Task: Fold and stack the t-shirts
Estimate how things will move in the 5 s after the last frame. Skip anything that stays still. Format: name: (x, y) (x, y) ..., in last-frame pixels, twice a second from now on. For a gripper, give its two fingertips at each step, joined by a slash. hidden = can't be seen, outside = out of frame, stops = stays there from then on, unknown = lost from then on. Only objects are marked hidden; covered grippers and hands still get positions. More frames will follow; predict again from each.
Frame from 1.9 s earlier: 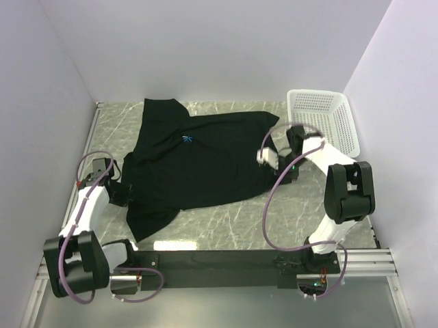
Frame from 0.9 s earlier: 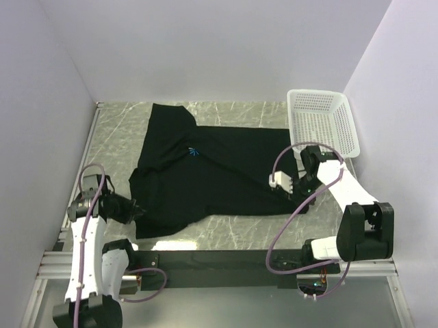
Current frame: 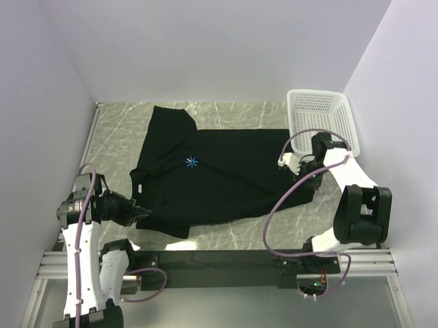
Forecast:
black t-shirt with blue star logo: (209, 176) (209, 177) (208, 179) (207, 180) (207, 180) (207, 180) (200, 178) stops
robot's left gripper: (150, 211)/(150, 211) (145, 212)/(151, 196) (134, 185)/(145, 170) (136, 142)/(147, 133) (142, 137)/(152, 132) (149, 138)/(149, 138) (130, 136)/(130, 136) (131, 133)/(131, 133) (132, 133)/(133, 132) stops
robot's right gripper: (305, 190)/(305, 190) (308, 194)/(309, 191) (290, 184)/(293, 175) (260, 148)/(266, 144) (260, 144)/(267, 140) (260, 143)/(267, 140) (261, 141)/(268, 138) (260, 124)/(270, 120) (256, 122)/(267, 117) (257, 122)/(269, 118) (257, 126)/(268, 122)

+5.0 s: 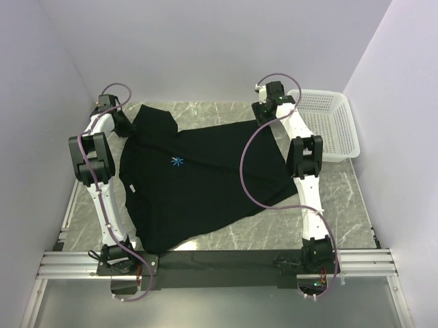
robot's left gripper: (135, 134)/(136, 133) (135, 134)/(136, 134) (135, 137)/(136, 136) (135, 142)/(136, 142) (134, 137)/(135, 137) (134, 138)/(135, 137) (135, 140)/(136, 139) (135, 140)/(136, 140) (135, 140)/(135, 140) (135, 142)/(136, 141) (134, 144)/(135, 144)
robot's right gripper: (258, 126)/(268, 122) (260, 127)/(266, 125) (263, 128)/(263, 128) (266, 136)/(268, 136) (262, 125)/(272, 120) (263, 129)/(272, 124) (265, 129)/(266, 129) (265, 129)/(265, 129) (265, 124)/(265, 124) (265, 126)/(266, 126) (268, 114)/(274, 113)

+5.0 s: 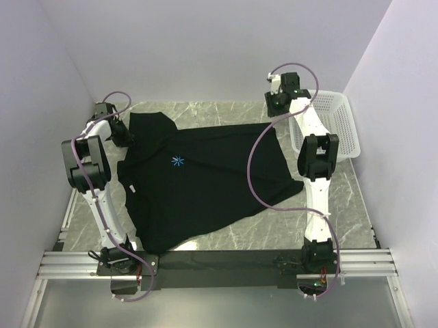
black t-shirt with blue star logo: (198, 179) (198, 179) (198, 179) (198, 178) (199, 177) (200, 175) (200, 175) (200, 174) (200, 166) (196, 152) (192, 135)
robot's left gripper: (134, 144)/(135, 144) (134, 145)/(135, 144) (134, 145)/(135, 145) (134, 146)/(135, 145) (134, 143)/(134, 143) (133, 137)/(133, 137) (129, 132)/(129, 132) (125, 122)/(125, 122) (122, 110)/(122, 110) (117, 95)/(117, 95) (108, 72)/(108, 72)
robot's right gripper: (267, 116)/(273, 114) (266, 124)/(272, 122) (263, 128)/(270, 126) (264, 128)/(265, 128) (264, 123)/(264, 123) (265, 108)/(265, 108) (266, 112)/(266, 112) (268, 111)/(268, 111) (269, 99)/(269, 99) (279, 88)/(279, 88) (280, 75)/(280, 75)

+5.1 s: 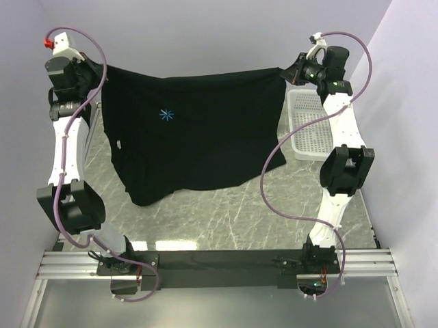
black t-shirt with blue star logo: (190, 131) (186, 96) (175, 80) (183, 133) (192, 166) (195, 170) stops
robot's left gripper: (105, 66)/(105, 66) (72, 32)/(72, 32) outside (15, 14)/(15, 14) (106, 96)/(106, 96) (121, 109)/(121, 109) (125, 107)/(125, 107) (128, 108)/(128, 108) stops
robot's right gripper: (280, 74)/(280, 74) (299, 36)/(299, 36) outside (334, 19)/(334, 19) (276, 103)/(276, 103) (265, 103)/(265, 103) (265, 95)/(265, 95) (267, 105)/(267, 105) (264, 99)/(264, 99) (263, 107)/(263, 107) (264, 109)/(264, 109)

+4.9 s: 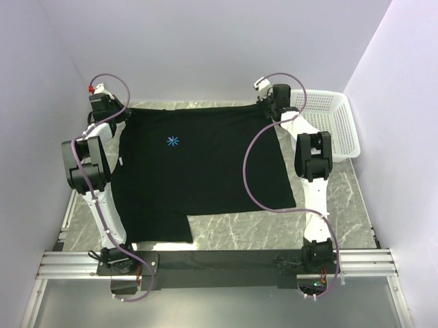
robot's left gripper: (130, 110)/(130, 110) (129, 113)/(129, 113) (128, 117)/(128, 117) (127, 123)/(127, 123) (126, 124)/(126, 124) (126, 125)/(126, 125) (127, 128)/(127, 128) (127, 131)/(127, 131) (127, 132)/(127, 132) stops
robot's right gripper: (264, 108)/(264, 108) (266, 109)/(266, 109) (267, 111)/(267, 111) (267, 112)/(267, 112) (268, 108)/(268, 108) (268, 108)/(268, 108) (268, 114)/(268, 114) (269, 114)/(269, 114) (269, 117)/(269, 117) (270, 114)/(270, 114) (269, 120)/(273, 117)

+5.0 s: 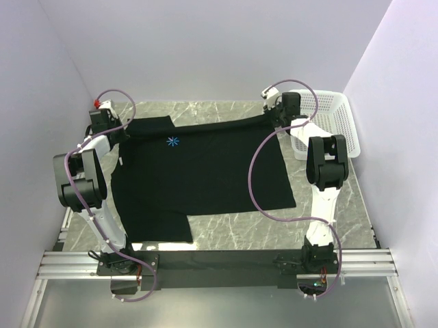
robot's left gripper: (126, 135)/(127, 134) (107, 119)/(121, 115) (115, 119)/(127, 112) (124, 124)/(133, 117) (129, 122)/(131, 119) (133, 122)/(133, 122) (132, 107)/(132, 107) (141, 124)/(141, 124) (149, 145)/(149, 145) (138, 154)/(151, 156) (161, 150)/(175, 152)
robot's right gripper: (270, 119)/(272, 117) (273, 114)/(282, 107) (263, 116)/(268, 112) (261, 119)/(266, 115) (261, 115)/(266, 112) (265, 115)/(271, 112) (267, 119)/(273, 116) (272, 121)/(278, 119) (273, 125)/(279, 122) stops

